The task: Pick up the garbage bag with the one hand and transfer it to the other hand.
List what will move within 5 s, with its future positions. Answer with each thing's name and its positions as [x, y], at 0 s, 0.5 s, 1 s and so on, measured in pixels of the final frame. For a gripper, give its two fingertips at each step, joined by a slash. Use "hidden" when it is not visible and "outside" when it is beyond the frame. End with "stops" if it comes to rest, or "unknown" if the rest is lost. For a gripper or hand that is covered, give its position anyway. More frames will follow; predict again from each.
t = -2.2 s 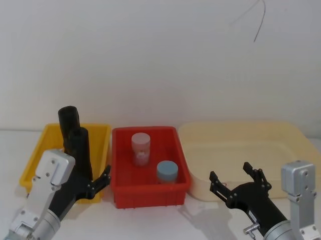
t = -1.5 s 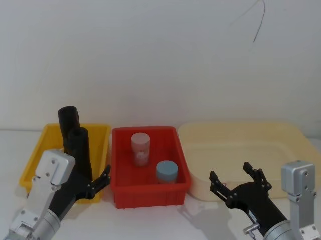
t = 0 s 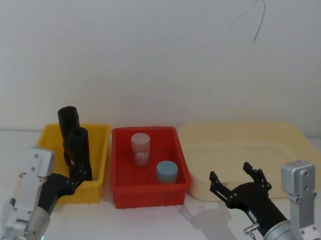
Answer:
black garbage bag roll: [81, 155] [81, 155] [81, 155] [82, 151] [89, 126] [118, 111] [155, 110] [196, 126] [200, 131] stops
robot's left gripper: [47, 156]/[82, 164] [58, 153]/[91, 161] [67, 144]/[95, 150] [77, 135]/[93, 138] [85, 105]/[98, 108] [112, 81]/[125, 86] [161, 85]/[173, 92] [200, 103]/[211, 110] [204, 110]/[215, 116] stops
robot's right gripper: [211, 176]/[243, 167] [211, 176]/[243, 167] [211, 176]/[243, 167] [211, 176]/[243, 167] [211, 176]/[243, 167] [211, 176]/[243, 167] [211, 176]/[243, 167] [211, 176]/[243, 167] [208, 177]/[240, 167] [190, 182]/[220, 169] [185, 176]/[214, 164]

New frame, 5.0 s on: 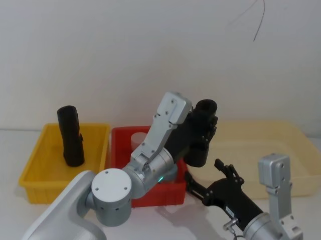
robot's right gripper: [185, 176]/[214, 164] [183, 163]/[212, 152] [172, 162]/[201, 150] [169, 160]/[197, 150] [178, 154]/[194, 149] [188, 150]/[192, 149] [191, 149]/[198, 147] [186, 151]/[207, 145] [180, 154]/[209, 146] [176, 152]/[205, 144] [176, 145]/[204, 136]

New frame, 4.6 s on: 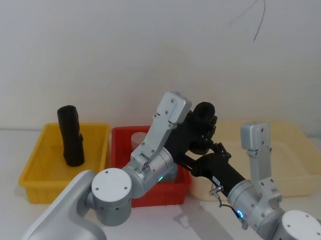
black garbage bag roll: [201, 128] [200, 128] [200, 128] [200, 129] [201, 130] [201, 130] [203, 128] [204, 126] [206, 124] stops
robot's left gripper: [204, 112]/[215, 118] [204, 111]/[215, 118] [205, 112]/[216, 119] [205, 112]/[216, 119] [205, 112]/[216, 119] [205, 111]/[216, 118] [205, 113]/[216, 119] [205, 113]/[216, 119] [207, 105]/[219, 110] [210, 102]/[221, 107] [209, 103]/[221, 108]
robot's right gripper: [176, 151]/[204, 142] [176, 144]/[204, 135] [179, 144]/[207, 136] [184, 145]/[213, 138] [184, 148]/[213, 140] [183, 148]/[212, 140] [185, 147]/[214, 139] [188, 147]/[217, 140] [188, 151]/[218, 142] [192, 149]/[222, 140] [200, 145]/[230, 134]

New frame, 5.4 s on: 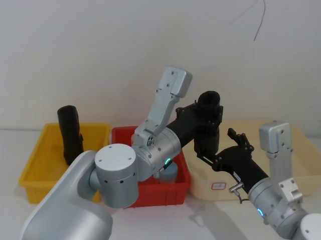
black garbage bag roll: [207, 124] [207, 124] [207, 124] [207, 124] [208, 125] [213, 125] [228, 125] [253, 143] [274, 157] stops
robot's left gripper: [209, 104]/[221, 108] [209, 104]/[221, 109] [209, 104]/[221, 109] [209, 104]/[221, 109] [209, 104]/[221, 109] [202, 101]/[228, 112] [200, 100]/[231, 113] [200, 100]/[231, 113] [194, 99]/[225, 111] [169, 96]/[201, 106] [136, 95]/[170, 102]
robot's right gripper: [197, 144]/[227, 133] [191, 143]/[220, 131] [186, 135]/[215, 124] [190, 128]/[208, 121] [194, 130]/[209, 124] [197, 130]/[213, 124] [213, 123]/[228, 119] [248, 118]/[266, 115] [256, 116]/[287, 110] [237, 102]/[268, 92] [195, 115]/[226, 101]

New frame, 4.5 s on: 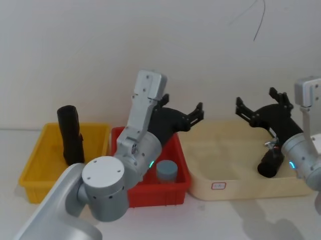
robot's left gripper: [169, 96]/[201, 106] [136, 95]/[170, 102] [100, 96]/[136, 101] [69, 98]/[107, 100] [58, 99]/[96, 100] [55, 99]/[93, 100] stops
robot's right gripper: [237, 102]/[268, 92] [195, 115]/[226, 101] [162, 151]/[190, 133] [155, 166]/[183, 148] [157, 165]/[184, 149] [162, 164]/[189, 150] [159, 169]/[186, 155] [154, 173]/[180, 160] [156, 177]/[182, 164] [159, 174]/[184, 163] [156, 174]/[182, 162]

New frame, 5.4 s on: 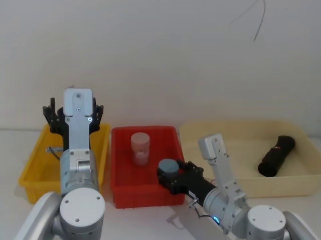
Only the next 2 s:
small jar with blue lid: [168, 175] [169, 169] [181, 149] [213, 126] [236, 140]
robot's right gripper: [157, 173]/[176, 164] [159, 169]/[176, 160] [170, 145]/[187, 137] [204, 120]/[223, 115] [229, 122]/[255, 116]

